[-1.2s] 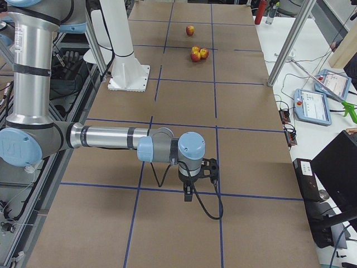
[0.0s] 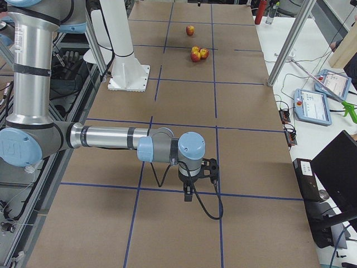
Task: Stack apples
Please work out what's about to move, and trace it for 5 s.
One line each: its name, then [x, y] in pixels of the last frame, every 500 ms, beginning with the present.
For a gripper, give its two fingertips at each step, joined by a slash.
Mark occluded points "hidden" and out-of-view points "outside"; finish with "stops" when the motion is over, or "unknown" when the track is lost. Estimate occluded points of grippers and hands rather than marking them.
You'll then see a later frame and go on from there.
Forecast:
red-yellow apple: [190, 31] [190, 31] [190, 31] [190, 31] [190, 31] [189, 31] [187, 30] [186, 30] [188, 31] [193, 38] [199, 45]
robot's left gripper: [202, 8]/[199, 11] [198, 20]/[195, 24] [195, 26]/[192, 30] [194, 28]/[191, 32] [193, 30]/[190, 34] [193, 31]/[190, 35] [192, 34]/[189, 36] [190, 33]/[187, 35] [194, 37]/[192, 37] [204, 42]/[203, 43] [203, 48]/[202, 50]

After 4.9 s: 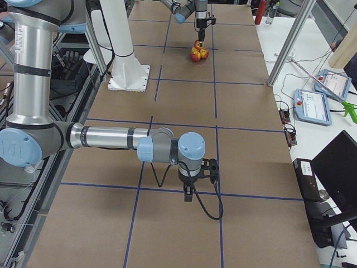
robot's left gripper: [203, 47]/[202, 49] [203, 49]/[201, 51] [202, 49]/[201, 51] [202, 49]/[201, 51] [202, 47]/[200, 50] [204, 35]/[202, 39] [201, 17]/[197, 22] outside/[198, 3] outside stops

